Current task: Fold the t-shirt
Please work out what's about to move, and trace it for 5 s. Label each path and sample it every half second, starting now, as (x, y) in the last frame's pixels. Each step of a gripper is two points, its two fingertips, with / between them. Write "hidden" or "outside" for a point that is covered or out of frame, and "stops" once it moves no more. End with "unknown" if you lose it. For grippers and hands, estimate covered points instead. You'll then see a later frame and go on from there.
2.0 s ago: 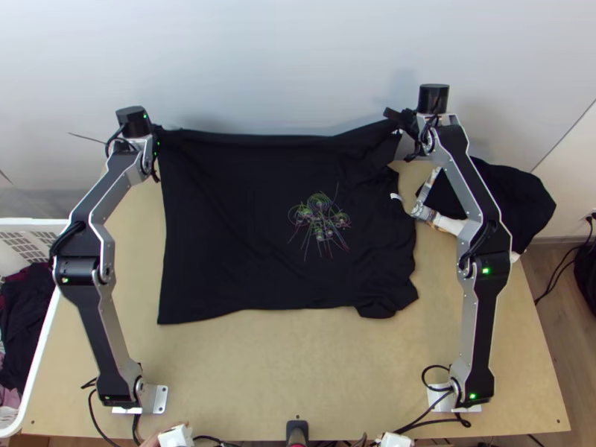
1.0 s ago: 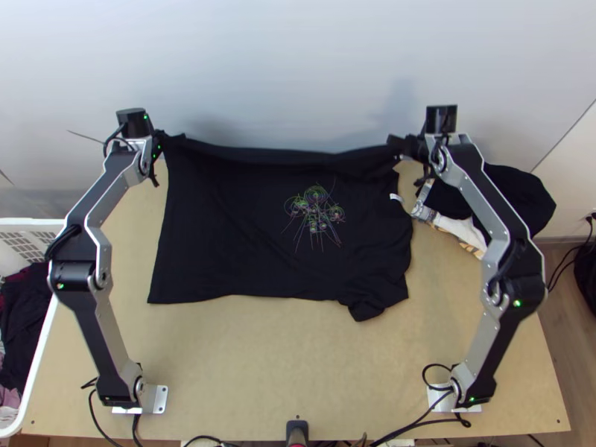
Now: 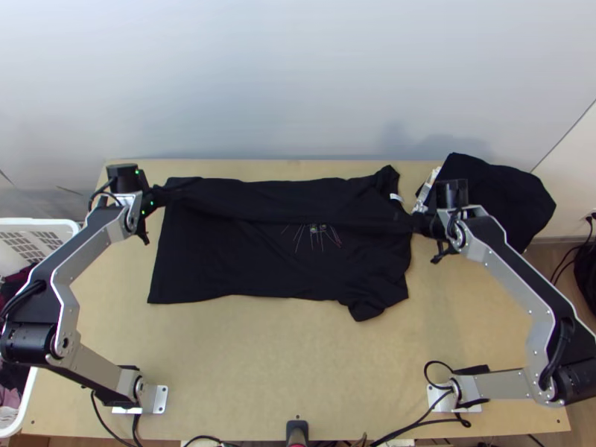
robot's left gripper: (160, 192)/(160, 192) (162, 215)/(162, 215) (154, 222)/(154, 222) (145, 237)/(169, 232) (144, 262)/(174, 258) (145, 294)/(173, 293) (154, 299)/(169, 299) (162, 292)/(162, 292) (159, 284)/(159, 284) (159, 282)/(159, 282) (152, 259)/(152, 259)
robot's right gripper: (413, 220)/(413, 220) (414, 240)/(414, 240) (420, 239)/(420, 239) (404, 239)/(432, 247) (403, 239)/(435, 249) (407, 246)/(439, 255) (394, 267)/(425, 274) (373, 296)/(403, 299) (351, 311)/(380, 309) (359, 304)/(363, 304) (367, 263)/(367, 263)

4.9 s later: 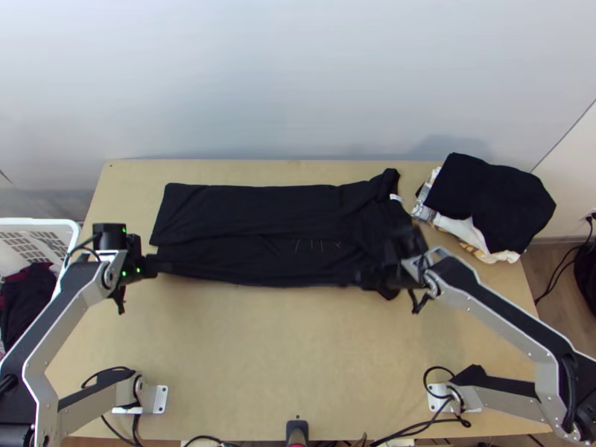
black printed t-shirt: (283, 234) (285, 218) (285, 212) (285, 208) (285, 209) (285, 209) (285, 209) (288, 209) (291, 208) (295, 205) (303, 201)
robot's left gripper: (154, 265)/(154, 265) (150, 222)/(150, 222) (160, 183)/(160, 183) (169, 182)/(169, 182) (162, 188)/(183, 184) (147, 201)/(175, 198) (151, 212)/(178, 210) (164, 216)/(190, 215) (186, 215)/(187, 215) (182, 182)/(183, 182) (196, 149)/(197, 149)
robot's right gripper: (365, 274)/(365, 274) (372, 219)/(372, 219) (370, 185)/(370, 185) (370, 185)/(370, 185) (356, 183)/(382, 190) (347, 179)/(375, 186) (341, 187)/(370, 193) (339, 187)/(368, 193) (326, 191)/(355, 196) (299, 202)/(327, 205) (300, 218)/(327, 222)

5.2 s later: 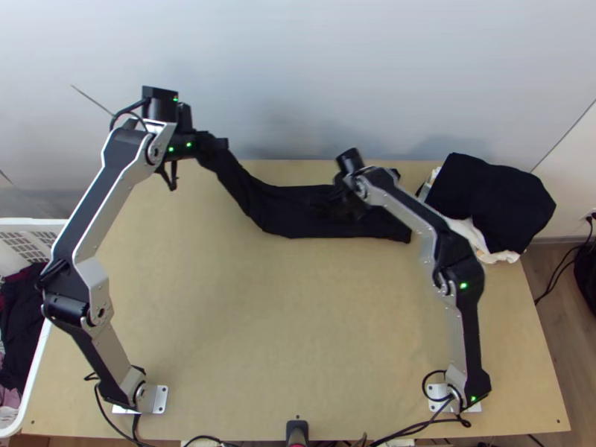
black printed t-shirt: (307, 199) (325, 201) (341, 204) (348, 208) stops
robot's left gripper: (210, 143)/(211, 143) (264, 131)/(265, 131) (345, 157)/(346, 157) (383, 185)/(383, 185) (376, 188)/(398, 197) (336, 145)/(371, 152) (244, 169)/(280, 171) (201, 182)/(237, 183) (185, 195)/(221, 195) (166, 209)/(202, 206) (158, 218)/(194, 214)
robot's right gripper: (307, 213)/(333, 218) (346, 173)/(370, 186) (399, 166)/(421, 186) (415, 184)/(437, 206) (415, 192)/(436, 214) (395, 201)/(419, 218) (333, 190)/(357, 201) (360, 188)/(383, 202) (365, 167)/(390, 180) (350, 206)/(381, 191) (337, 252)/(356, 223)

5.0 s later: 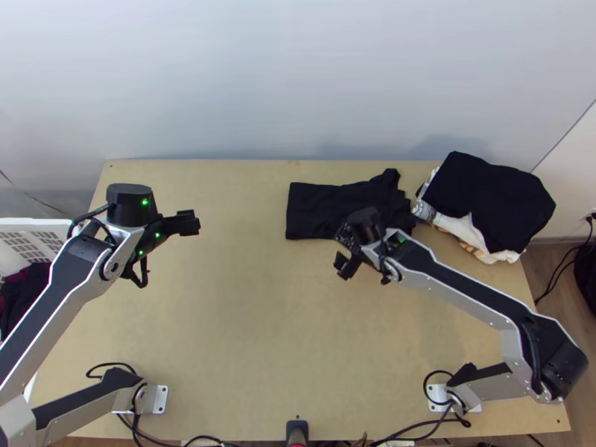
black printed t-shirt: (350, 210) (350, 210) (350, 210) (351, 207) (353, 199) (377, 147) (512, 158) (551, 169) (527, 178) (504, 188) (499, 190)
robot's left gripper: (158, 218)/(194, 214) (152, 223)/(187, 217) (152, 222)/(187, 216) (151, 222)/(186, 216) (150, 218)/(185, 211) (148, 220)/(183, 214) (153, 232)/(187, 226) (148, 235)/(183, 230) (129, 238)/(164, 230) stops
robot's right gripper: (337, 252)/(356, 223) (335, 255)/(347, 226) (338, 238)/(350, 211) (338, 219)/(340, 214) (345, 183)/(346, 181) (396, 113)/(399, 112) (575, 98)/(579, 98) (593, 151)/outside (526, 134)/(529, 135) (478, 168)/(509, 172) (467, 161)/(510, 168)

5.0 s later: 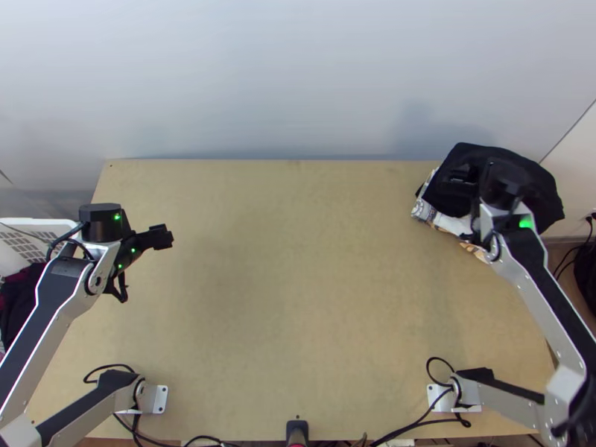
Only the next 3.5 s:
robot's left gripper: (130, 236)/(165, 229) (131, 238)/(165, 230) (128, 240)/(163, 233) (121, 234)/(157, 225) (94, 232)/(134, 226) (95, 277)/(133, 270) (103, 276)/(139, 269) (114, 279)/(148, 272)
robot's right gripper: (467, 161)/(510, 168) (487, 139)/(527, 150) (471, 184)/(503, 193) (476, 141)/(515, 149) (454, 167)/(498, 172) (441, 257)/(484, 256) (436, 270)/(477, 269) (437, 270)/(477, 271)

